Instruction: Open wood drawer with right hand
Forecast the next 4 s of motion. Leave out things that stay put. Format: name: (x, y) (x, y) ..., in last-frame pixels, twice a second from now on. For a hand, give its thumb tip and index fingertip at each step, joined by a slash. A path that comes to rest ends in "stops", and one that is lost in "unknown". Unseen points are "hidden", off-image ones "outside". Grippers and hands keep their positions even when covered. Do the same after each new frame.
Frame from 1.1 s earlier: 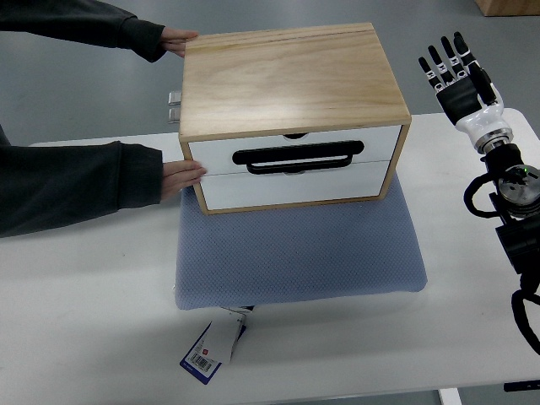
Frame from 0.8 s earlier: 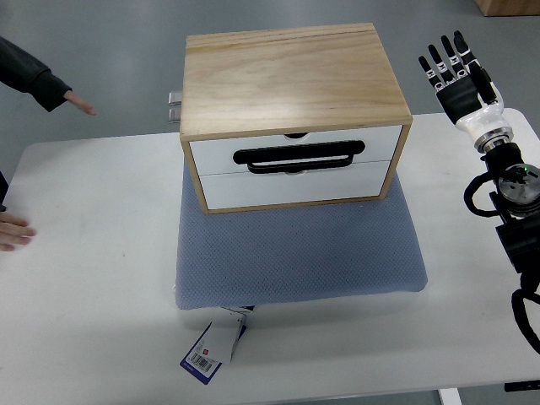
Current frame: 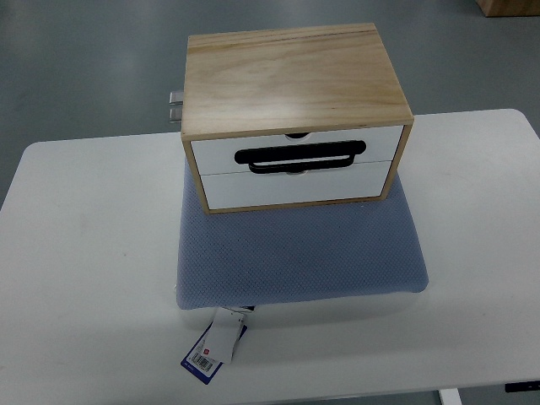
white-fronted wooden drawer with black handle: (296, 150) (296, 150) (296, 150) (296, 150) (297, 154) (298, 170) (299, 179) (300, 186) (301, 192)
black and white robot hand: outside (245, 129)/(201, 49) (243, 183)/(220, 116) (271, 203)/(248, 143) (313, 216)/(285, 158) (324, 250)/(282, 200) outside outside outside

